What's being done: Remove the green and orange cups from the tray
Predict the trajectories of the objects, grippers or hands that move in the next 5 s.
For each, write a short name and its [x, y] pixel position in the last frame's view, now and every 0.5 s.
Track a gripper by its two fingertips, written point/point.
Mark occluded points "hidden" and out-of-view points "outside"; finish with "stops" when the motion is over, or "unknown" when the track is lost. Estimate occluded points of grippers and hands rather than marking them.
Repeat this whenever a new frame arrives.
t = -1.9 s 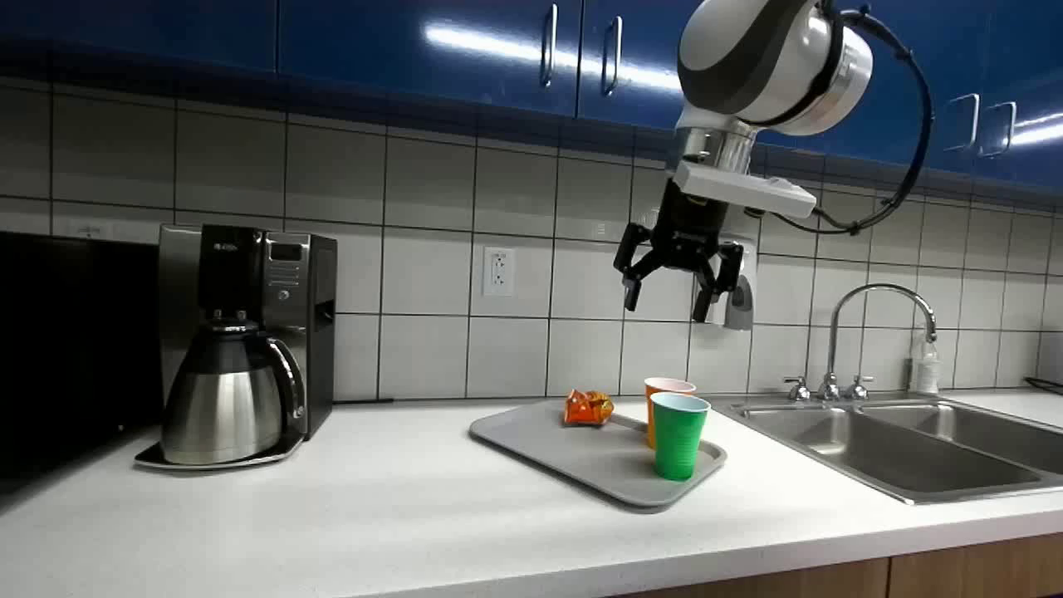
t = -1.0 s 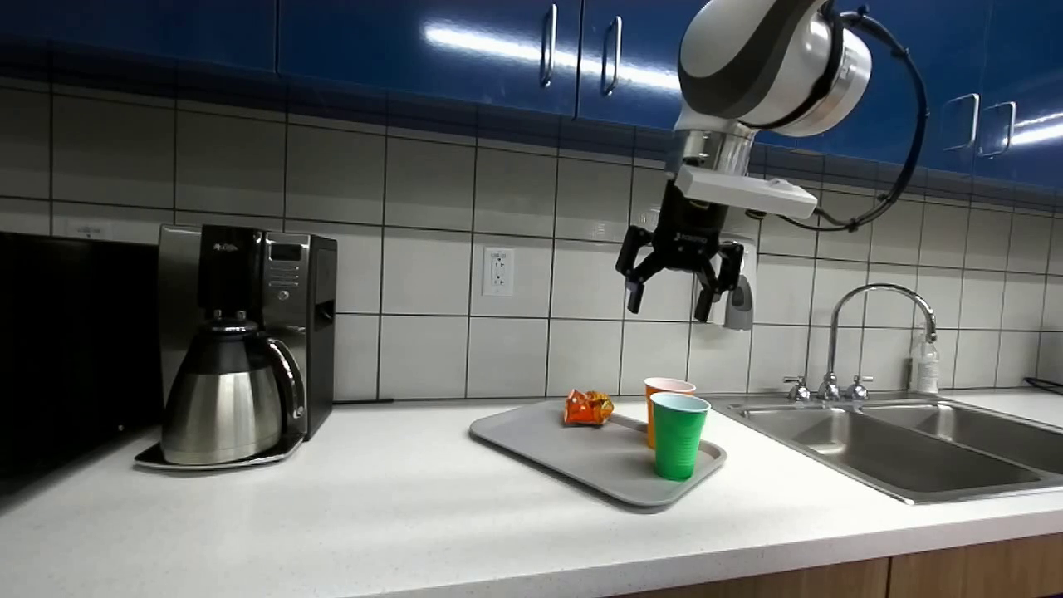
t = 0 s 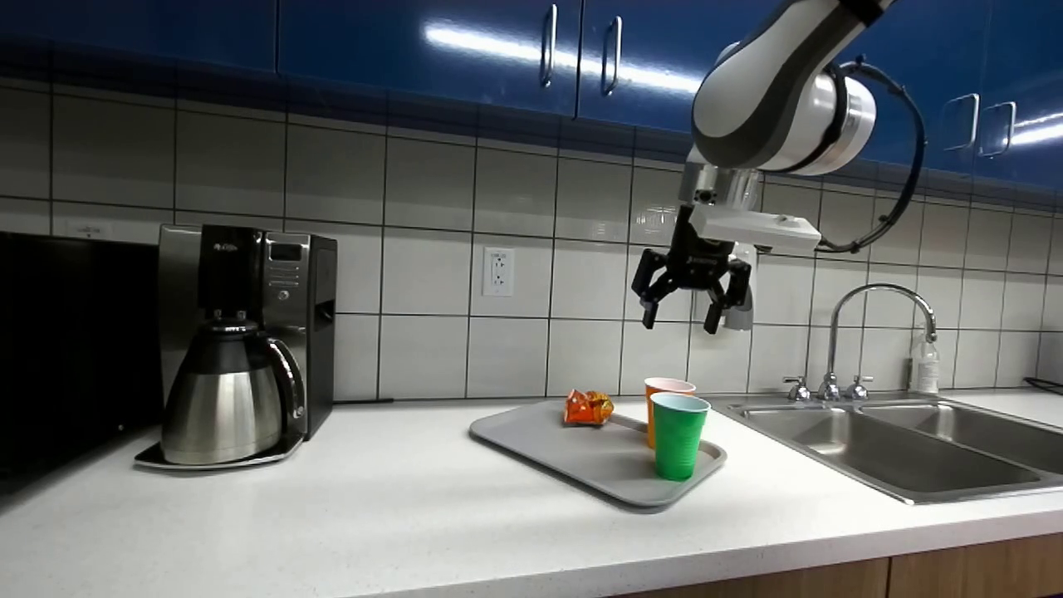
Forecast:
green plastic cup: [678, 437] [678, 437] [678, 437] [678, 437] [678, 437] [678, 437] [677, 436] [675, 435] [673, 433] [661, 429] [653, 420]
gripper: [705, 330]/[650, 327] [700, 342]/[646, 340] [688, 350]/[637, 350] [681, 365]/[631, 365] [675, 382]/[626, 382] [673, 397]/[625, 398] [673, 405]/[625, 406] [663, 412]/[631, 413] [648, 414]/[644, 414] [642, 409]/[639, 409] [629, 398]/[626, 398]

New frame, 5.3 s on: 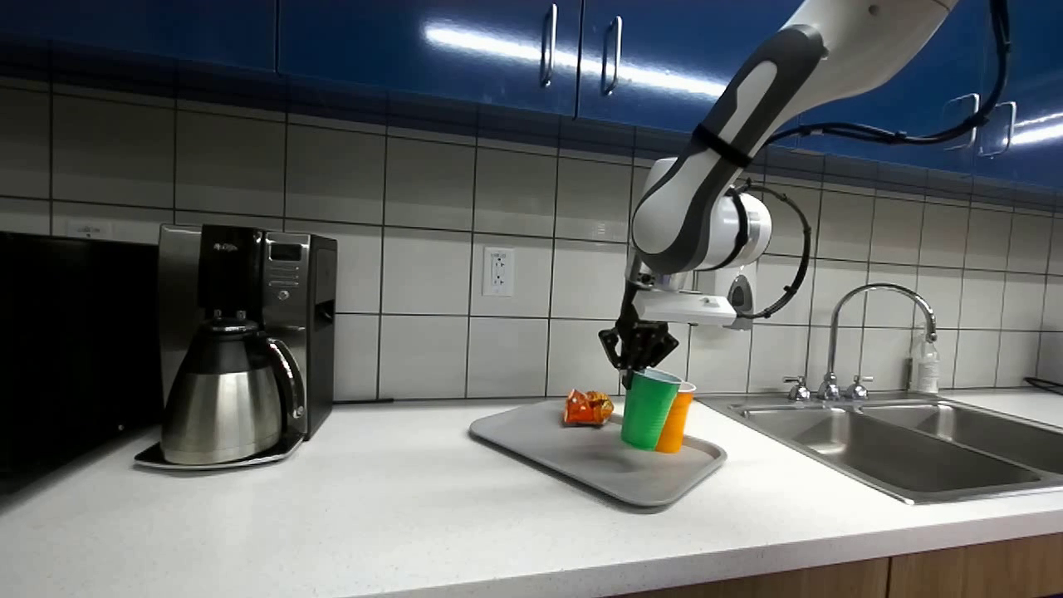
green plastic cup: [649, 409] [663, 403] [683, 405] [710, 413] [738, 422] [756, 438] [764, 455] [769, 471] stops
gripper: [628, 387]/[625, 387] [639, 379]/[636, 379] [659, 381]/[656, 381] [684, 386]/[681, 387] [712, 397]/[709, 397] [727, 413]/[724, 414] [733, 430]/[730, 430] [737, 445]/[734, 445] [749, 439]/[717, 445] [754, 416]/[700, 425] [744, 385]/[690, 393]

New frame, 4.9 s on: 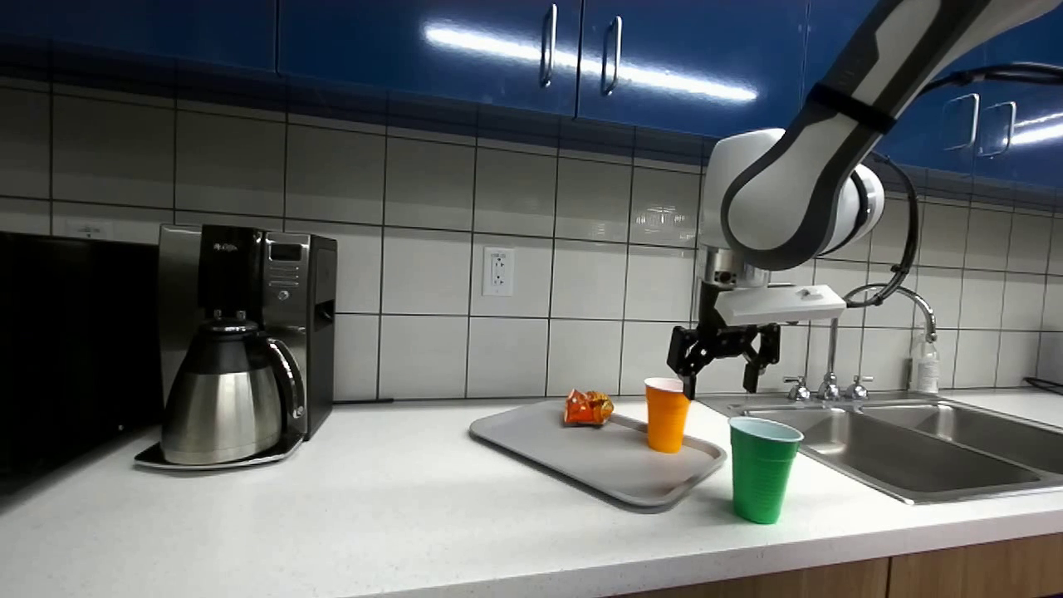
gripper: [745, 389]/[691, 397] [736, 371]/[683, 379] [734, 361]/[681, 367] [721, 364]/[671, 367] [699, 366]/[653, 368] [680, 370]/[636, 371] [668, 372]/[625, 370] [672, 376]/[628, 375] [668, 387]/[625, 387] [667, 397]/[625, 397] [652, 402]/[635, 402]

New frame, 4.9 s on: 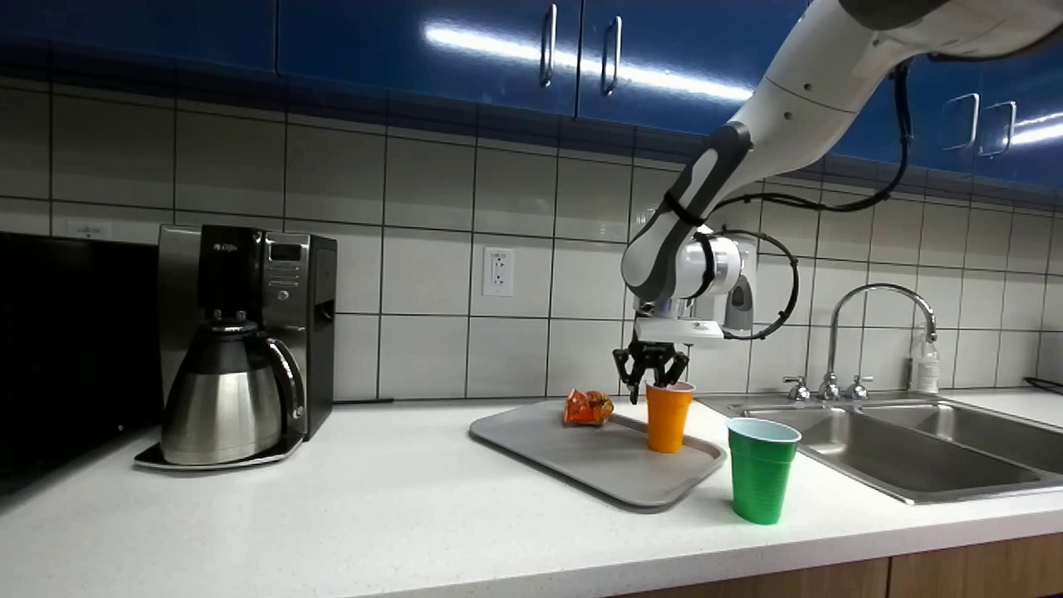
orange plastic cup: [668, 414] [666, 408] [664, 401] [666, 395] [682, 392] [703, 392] [719, 398] [729, 408] stops
gripper: [654, 402]/[634, 402] [643, 399]/[642, 399] [642, 391]/[640, 391] [648, 380]/[646, 380] [664, 379]/[662, 379] [684, 379]/[682, 379] [704, 384]/[702, 384] [711, 395]/[709, 395] [719, 398]/[704, 399] [733, 391]/[693, 394] [733, 382]/[690, 385]

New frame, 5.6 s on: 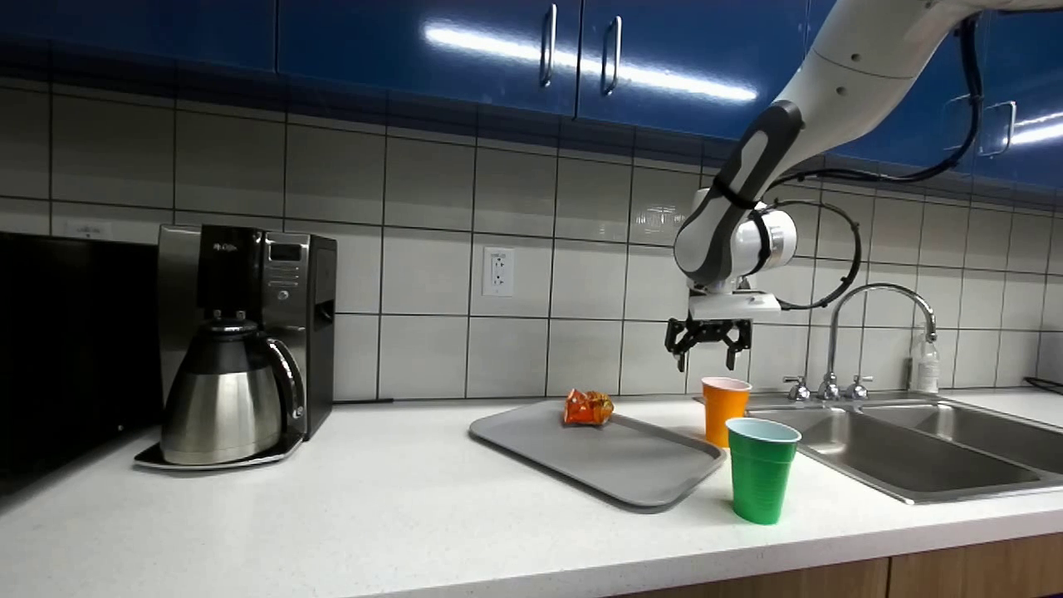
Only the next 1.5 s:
gripper: [728, 367]/[683, 370] [720, 363]/[674, 366] [713, 354]/[665, 357] [709, 346]/[659, 350]

